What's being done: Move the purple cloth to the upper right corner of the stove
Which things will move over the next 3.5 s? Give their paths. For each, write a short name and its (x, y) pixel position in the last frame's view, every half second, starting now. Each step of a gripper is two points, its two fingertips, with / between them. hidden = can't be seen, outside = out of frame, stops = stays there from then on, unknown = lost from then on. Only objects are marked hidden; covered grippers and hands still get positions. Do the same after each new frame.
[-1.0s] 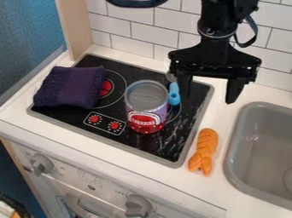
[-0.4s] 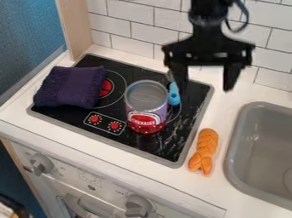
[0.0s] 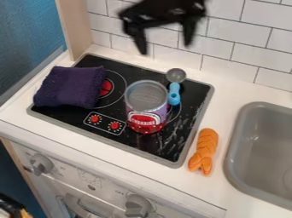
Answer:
purple cloth: (71, 87) (71, 87) (71, 87) (72, 87) (73, 86) (104, 82) (143, 83) (177, 94)
can of cherries: (146, 106) (146, 106) (146, 106) (146, 106) (146, 106) (146, 106) (151, 112) (153, 116)
grey spoon with blue handle: (175, 86) (175, 86) (175, 86) (175, 86) (175, 86) (175, 86) (183, 85) (218, 102)
black robot gripper: (144, 54)/(187, 46) (79, 53)/(115, 37) (47, 78)/(76, 62) (48, 90)/(74, 77) (52, 95)/(78, 81) (83, 86)/(110, 76) (120, 86)/(149, 80) (151, 92)/(183, 92)

